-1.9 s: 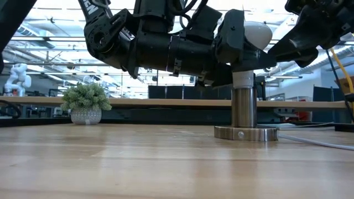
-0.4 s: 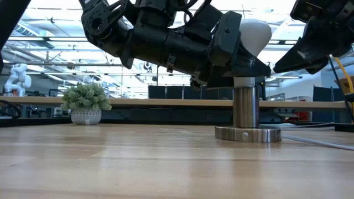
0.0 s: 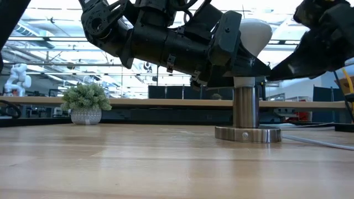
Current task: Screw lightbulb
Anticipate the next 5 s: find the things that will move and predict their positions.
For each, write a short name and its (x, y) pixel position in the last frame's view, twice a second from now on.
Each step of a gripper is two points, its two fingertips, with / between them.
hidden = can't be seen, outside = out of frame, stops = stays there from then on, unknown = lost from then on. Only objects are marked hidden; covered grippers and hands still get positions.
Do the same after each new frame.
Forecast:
white light bulb: (244, 51) (244, 51) (242, 54) (258, 51) (257, 51) (256, 50) (244, 52) (239, 53) (243, 53) (242, 45) (236, 34)
brushed metal lamp base: (247, 118) (247, 118) (246, 118) (240, 118) (242, 118) (243, 118) (234, 118) (228, 118) (224, 118) stops
robot's left gripper: (251, 80)/(268, 71) (251, 80)/(268, 71) (247, 82)/(263, 74) (252, 79)/(268, 71) (250, 79)/(266, 68) (253, 72)/(268, 59) (247, 71)/(259, 60) (238, 76)/(248, 65) (239, 70)/(249, 59) (240, 64)/(250, 52) (248, 52)/(258, 38)
robot's right gripper: (265, 78)/(265, 79) (263, 65)/(263, 68) (265, 66)/(264, 68) (259, 75)/(259, 76) (259, 41)/(259, 46) (264, 45)/(264, 50) (266, 49)/(266, 54) (286, 53)/(284, 58) (268, 85)/(267, 88) (255, 62)/(255, 64) (249, 34)/(248, 39)

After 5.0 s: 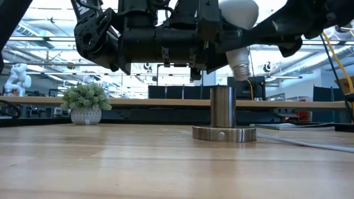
white light bulb: (236, 34) (232, 26) (220, 13) (215, 6) (216, 2) (220, 1) (223, 1) (234, 2) (239, 9) (241, 27) (231, 27)
robot's left gripper: (248, 52)/(258, 38) (244, 54)/(254, 40) (230, 34)/(239, 19) (230, 32)/(239, 16) (231, 29)/(241, 9) (232, 26)/(242, 4) (229, 33)/(239, 13) (219, 48)/(227, 34) (200, 72)/(209, 64) (180, 62)/(184, 50) (181, 56)/(183, 51)
robot's right gripper: (249, 34)/(248, 39) (249, 34)/(245, 47) (217, 3)/(217, 23) outside/(225, 5) outside/(222, 7) outside/(220, 3) outside outside (231, 2)/(229, 19) (236, 26)/(233, 41) (225, 29)/(224, 44)

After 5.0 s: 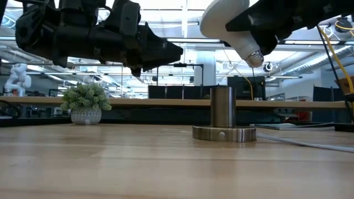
white light bulb: (231, 27) (214, 32) (203, 34) (205, 39) (207, 43) (217, 43) (221, 51) (223, 52) (224, 51) (223, 52) (221, 53)
robot's left gripper: (181, 56)/(183, 51) (181, 60)/(183, 56) (181, 62)/(183, 58) (185, 46)/(188, 40) (186, 54)/(189, 48) (201, 63)/(205, 58) (202, 62)/(206, 57) (202, 62)/(206, 57) (202, 62)/(206, 57) (203, 60)/(207, 54) (200, 69)/(204, 64)
robot's right gripper: (225, 29)/(224, 44) (205, 37)/(204, 50) (197, 39)/(198, 51) (200, 44)/(200, 55) (203, 43)/(203, 56) (210, 55)/(210, 66) (221, 67)/(219, 76) (224, 72)/(221, 77) (225, 73)/(222, 78) (226, 74)/(223, 79) (229, 69)/(226, 75)

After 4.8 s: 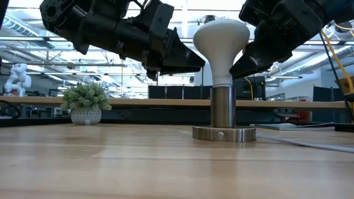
robot's left gripper: (200, 68)/(204, 64) (198, 75)/(201, 71) (198, 73)/(201, 69) (197, 70)/(201, 64) (199, 69)/(201, 63) (200, 66)/(200, 66) (225, 75)/(225, 75) (224, 77)/(224, 77) stops
robot's right gripper: (229, 73)/(226, 78) (239, 81)/(235, 85) (277, 82)/(272, 85) (298, 85)/(298, 85) (258, 81)/(258, 81) (244, 82)/(244, 82) (240, 84)/(240, 84) (228, 78)/(228, 78) (230, 79)/(230, 79) (219, 85)/(219, 85) (224, 88)/(224, 88)

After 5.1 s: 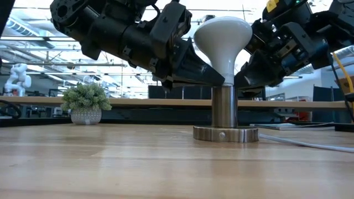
robot's right gripper: (225, 88)/(225, 88) (231, 87)/(231, 87) (236, 85)/(236, 85) (232, 75)/(232, 75) (229, 75)/(229, 75) (233, 96)/(233, 96) (224, 93)/(224, 93) (226, 74)/(226, 74) (238, 80)/(238, 80) (227, 76)/(227, 76) (245, 70)/(245, 70)

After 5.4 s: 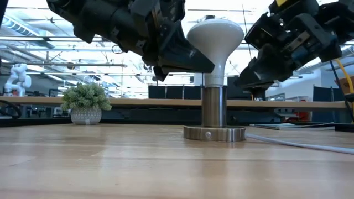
robot's left gripper: (212, 68)/(212, 68) (211, 73)/(211, 73) (208, 78)/(208, 78) (209, 72)/(209, 72) (209, 70)/(209, 70) (209, 75)/(209, 75) (203, 85)/(203, 85) (193, 60)/(193, 60) (201, 70)/(201, 70) (196, 77)/(196, 77) (195, 76)/(195, 76)
robot's right gripper: (234, 84)/(234, 84) (223, 74)/(223, 74) (233, 60)/(233, 60) (291, 104)/(291, 104) (243, 77)/(243, 77) (219, 78)/(219, 78) (226, 79)/(226, 79) (230, 90)/(230, 90) (211, 75)/(211, 75) (220, 80)/(220, 80) (222, 90)/(222, 90)

